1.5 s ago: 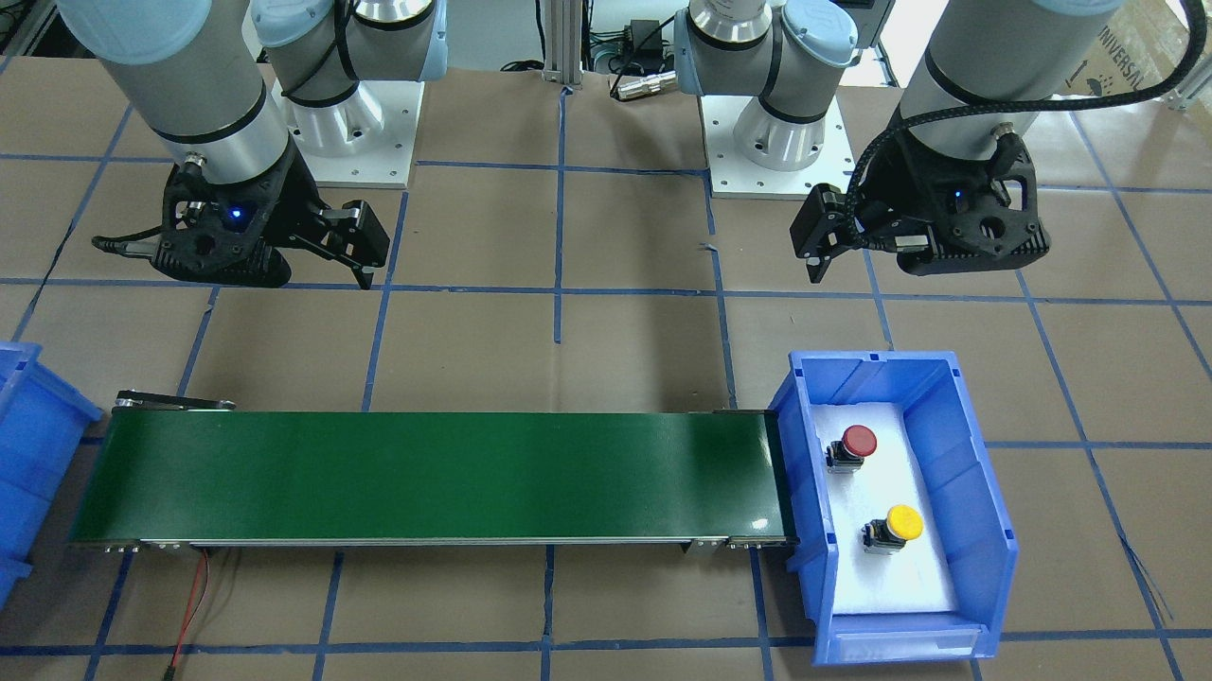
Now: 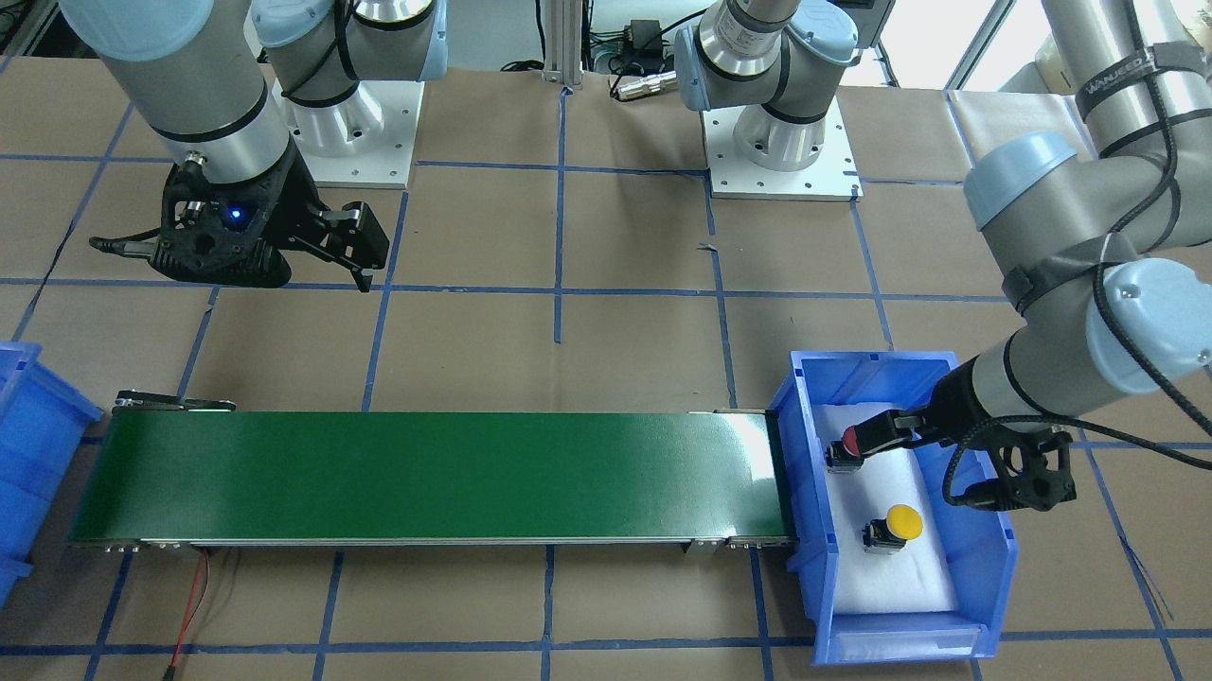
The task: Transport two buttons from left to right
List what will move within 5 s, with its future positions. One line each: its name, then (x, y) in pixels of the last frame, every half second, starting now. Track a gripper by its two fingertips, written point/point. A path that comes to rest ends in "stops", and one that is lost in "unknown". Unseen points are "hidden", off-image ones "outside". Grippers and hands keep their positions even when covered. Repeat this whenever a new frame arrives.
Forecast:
red push button: (852, 446) (852, 446) (852, 446) (855, 449) (868, 461) (881, 474) hidden hidden hidden hidden (674, 462)
robot's left gripper: (935, 439)/(863, 449) (913, 444)/(846, 455) (900, 437)/(838, 449) (880, 443)/(837, 451) (893, 456)/(867, 461) (919, 468)/(889, 473) (813, 470)/(781, 474) (715, 479)/(685, 483) (708, 465)/(679, 470) (714, 456)/(669, 465) (775, 452)/(696, 471)

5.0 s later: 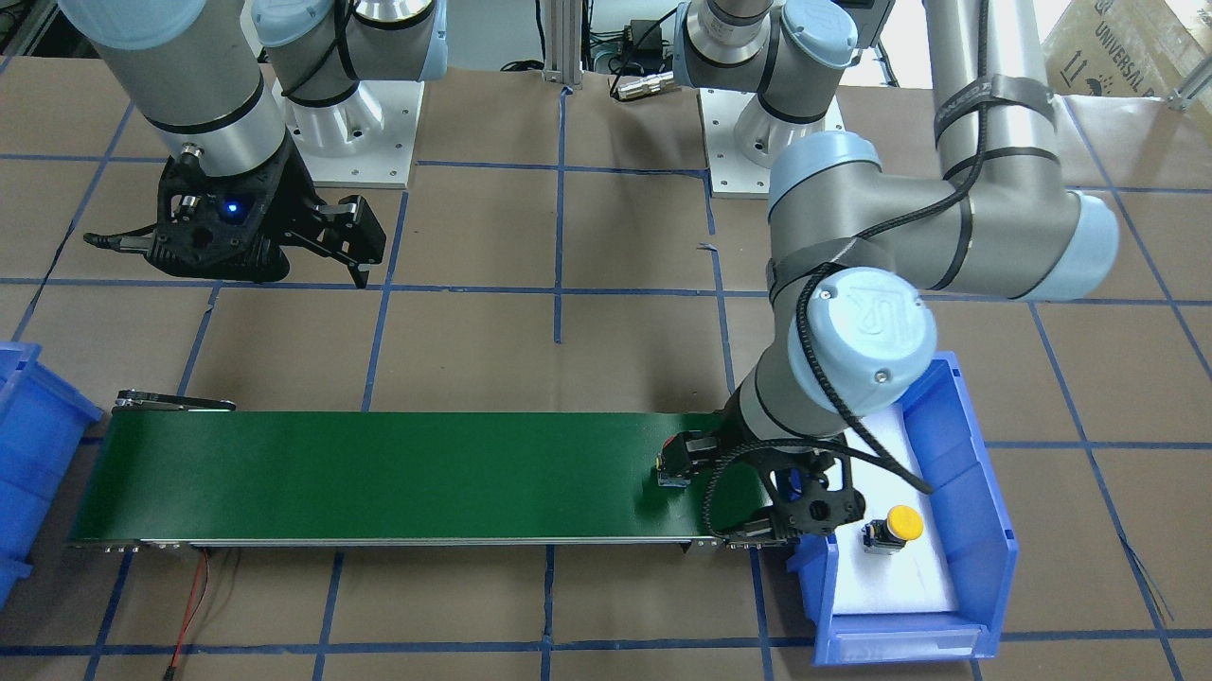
red push button: (674, 462) (664, 462) (653, 462) (642, 462) (630, 462) (618, 462) (607, 462) (598, 462) (586, 462) (575, 462) (563, 462)
yellow push button: (894, 528) (894, 528) (894, 528) (896, 528) (901, 528) (906, 528) (903, 517) (847, 482) (783, 477) (720, 471) (687, 470)
robot's left gripper: (772, 452)/(693, 470) (938, 486)/(859, 498) (968, 512)/(894, 513) (934, 532)/(863, 532) (917, 524)/(869, 525) (919, 522)/(885, 522) (928, 509)/(894, 510) (860, 467)/(822, 470) (751, 449)/(715, 456) (716, 447)/(681, 453) (708, 459)/(672, 465)
robot's right gripper: (360, 282)/(268, 277) (363, 284)/(270, 280) (361, 300)/(266, 307) (350, 309)/(256, 320) (335, 309)/(240, 327) (245, 308)/(152, 353) (147, 320)/(73, 390) (144, 373)/(94, 451) (157, 390)/(112, 467) (160, 396)/(117, 474) (167, 404)/(132, 481)

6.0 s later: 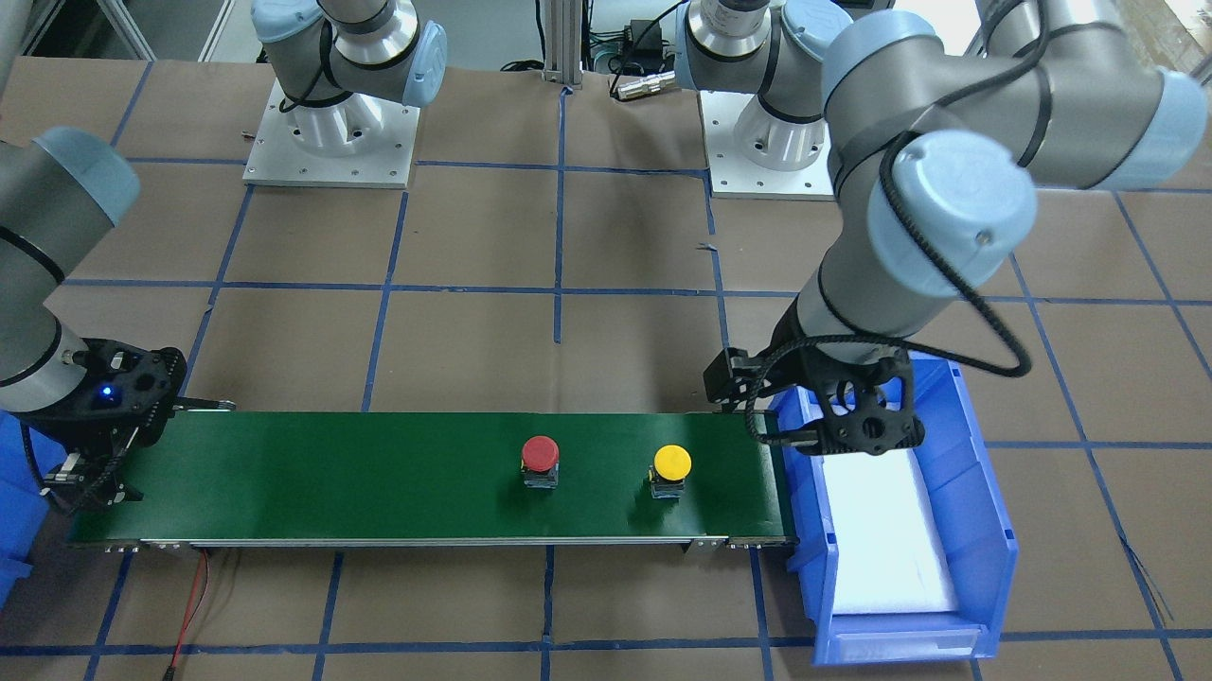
red push button: (540, 462) (527, 462) (514, 462) (502, 462) (490, 462) (478, 462) (465, 462) (453, 462) (440, 462) (428, 462) (415, 462)
yellow push button: (669, 471) (657, 471) (645, 471) (632, 471) (619, 471) (607, 471) (596, 471) (583, 471) (571, 471) (559, 471) (546, 471)
robot's left gripper: (815, 397)/(729, 405) (885, 283)/(792, 289) (888, 232)/(794, 237) (883, 227)/(789, 232) (881, 234)/(788, 238) (882, 241)/(789, 245) (883, 237)/(790, 242) (883, 238)/(790, 243) (881, 240)/(789, 244) stops
robot's right gripper: (167, 419)/(135, 495) (166, 420)/(133, 495) (166, 420)/(134, 495) (166, 421)/(134, 498) (177, 423)/(147, 499) stops

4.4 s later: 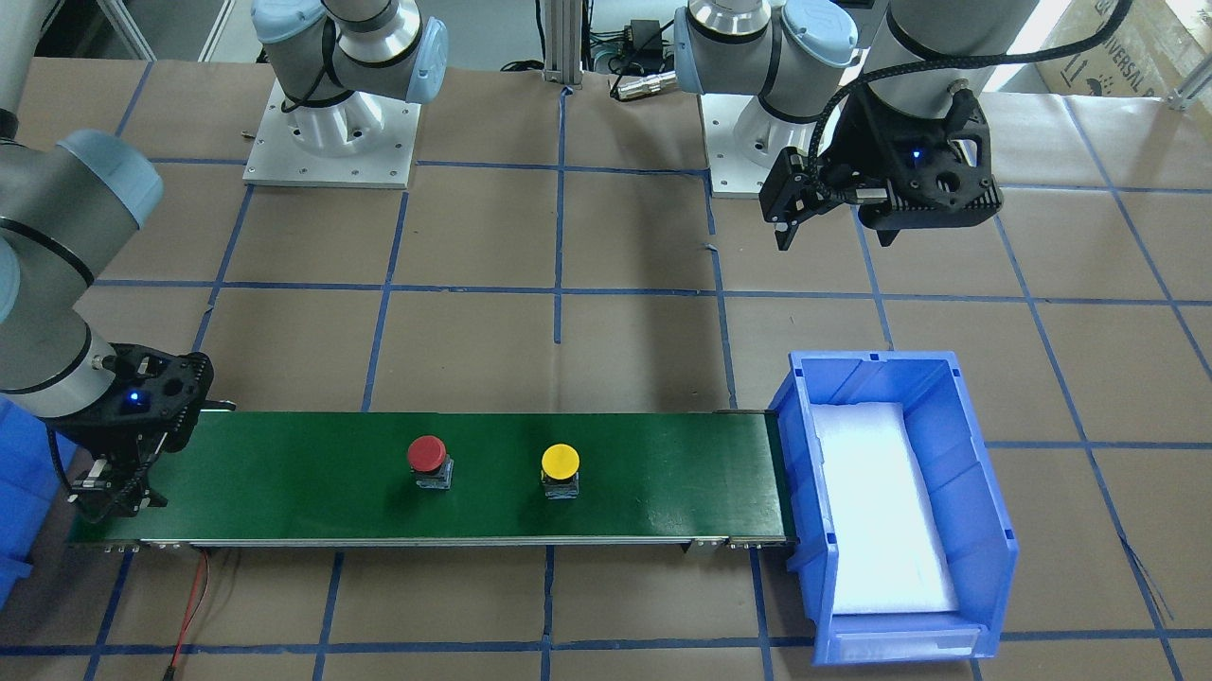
red push button: (430, 462) (417, 462) (405, 462) (391, 462) (378, 462) (365, 462) (353, 462) (341, 462) (328, 462) (315, 462) (303, 462)
yellow push button: (561, 471) (548, 471) (535, 471) (523, 471) (510, 471) (498, 471) (484, 471) (472, 471) (460, 471) (448, 471) (436, 471)

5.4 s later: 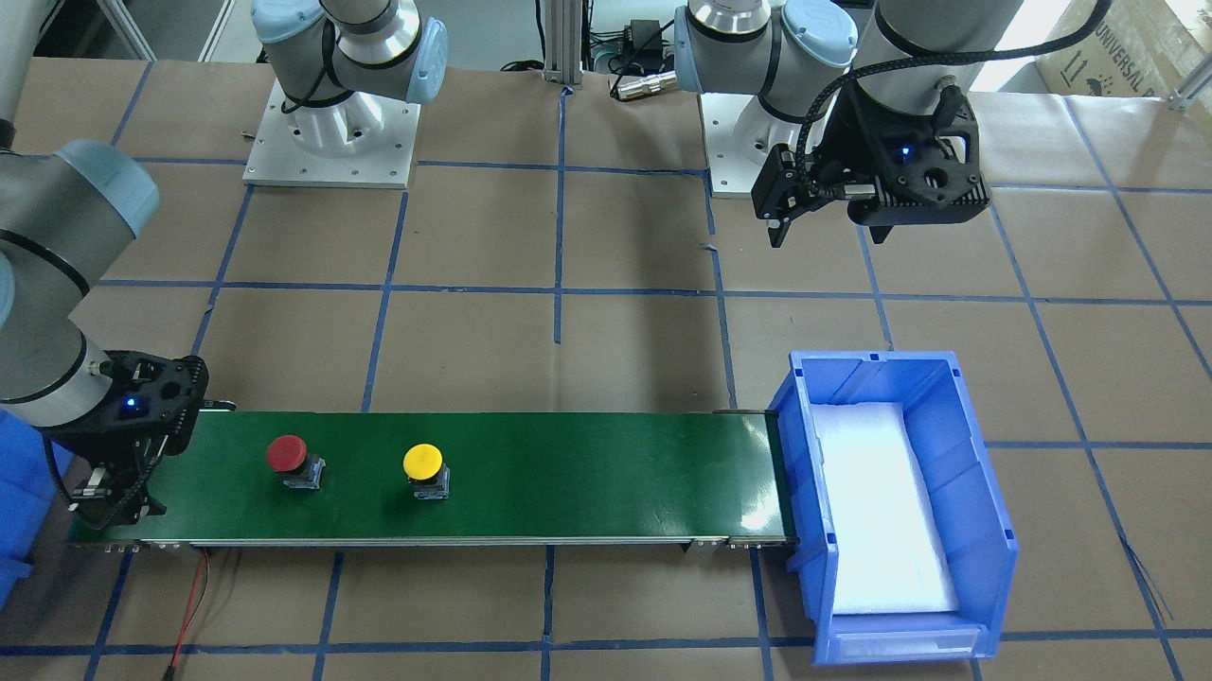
red push button: (294, 462) (283, 462) (271, 462) (259, 462) (246, 462) (238, 462) (228, 462) (213, 462) (202, 464) (190, 466) hidden
yellow push button: (426, 471) (414, 471) (402, 471) (390, 471) (379, 471) (370, 471) (361, 471) (346, 471) (333, 471) (320, 471) (308, 471)
robot's right gripper: (183, 433)/(157, 509) (201, 426)/(178, 501) (205, 426)/(181, 500) (204, 425)/(178, 500) (205, 426)/(179, 500) (206, 426)/(180, 500) (206, 426)/(181, 500) (206, 426)/(180, 500) (207, 429)/(183, 500) (201, 451)/(188, 491) (128, 467)/(115, 497)

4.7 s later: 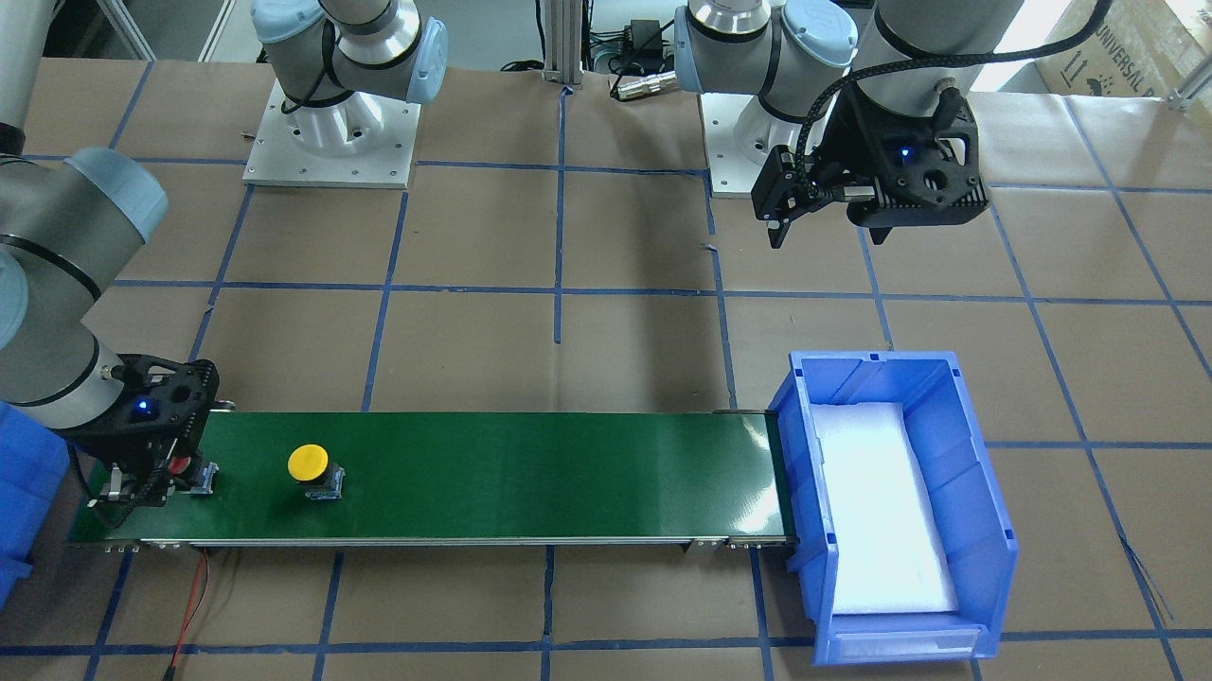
yellow push button: (314, 471) (303, 471) (291, 471) (280, 471) (269, 471) (256, 471) (243, 471) (231, 471) (218, 472) (206, 473) (176, 474)
robot's right gripper: (192, 460)/(183, 488) (19, 466)/outside outside outside outside outside (119, 438)/(87, 520) (184, 451)/(159, 527) (208, 452)/(189, 525) (211, 452)/(196, 519) (198, 467)/(192, 498)

